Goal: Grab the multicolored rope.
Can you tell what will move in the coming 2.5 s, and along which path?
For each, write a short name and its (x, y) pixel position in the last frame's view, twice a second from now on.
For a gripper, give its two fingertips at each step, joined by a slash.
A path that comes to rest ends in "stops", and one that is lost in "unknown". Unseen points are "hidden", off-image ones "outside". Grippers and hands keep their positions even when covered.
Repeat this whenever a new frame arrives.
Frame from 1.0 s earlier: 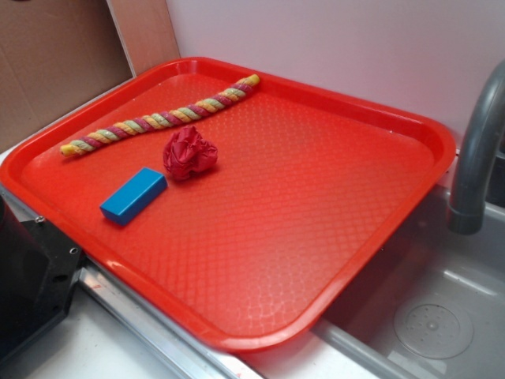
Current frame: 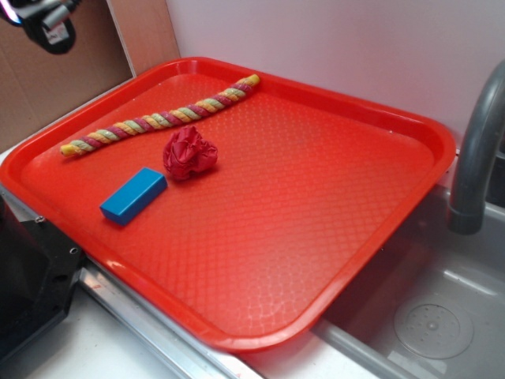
multicolored twisted rope: (161, 119) (161, 119) (161, 119) (161, 119) (161, 118) (140, 92)
robot's right gripper: (22, 18)/(56, 37) (84, 48)/(112, 69) (128, 101)/(147, 124) (147, 112)/(161, 131) (147, 117)/(156, 127) (120, 75)/(135, 82)

